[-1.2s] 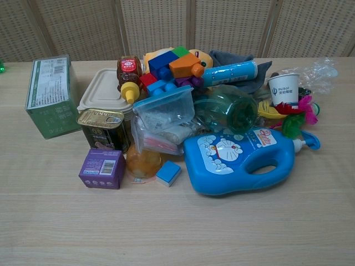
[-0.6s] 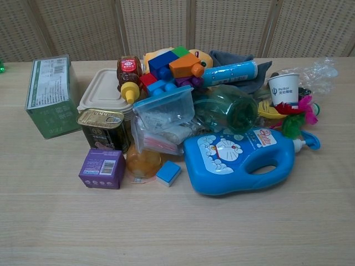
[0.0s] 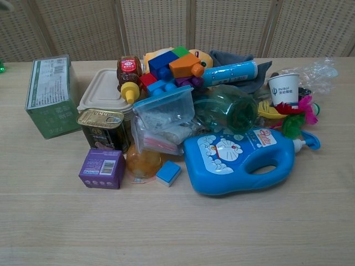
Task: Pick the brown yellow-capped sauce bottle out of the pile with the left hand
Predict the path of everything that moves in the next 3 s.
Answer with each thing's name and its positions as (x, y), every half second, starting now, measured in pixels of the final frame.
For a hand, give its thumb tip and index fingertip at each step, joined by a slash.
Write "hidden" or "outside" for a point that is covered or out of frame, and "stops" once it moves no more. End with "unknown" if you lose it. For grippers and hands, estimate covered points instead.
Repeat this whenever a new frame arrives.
brown sauce bottle with yellow cap: (129, 78) (129, 78) (129, 78) (129, 78) (130, 79) (122, 68) (112, 50)
multicolored toy block assembly: (172, 71) (172, 71) (172, 71) (175, 72) (181, 77) stops
clear container with blue lid: (165, 109) (165, 109) (165, 109) (165, 110) (168, 117) (172, 121) (174, 122)
left robot hand: outside (45, 74)/(94, 40) (85, 82)/(128, 52) (113, 91)/(153, 65) (120, 96)/(153, 73) (117, 84)/(137, 63) (113, 68)/(129, 44)

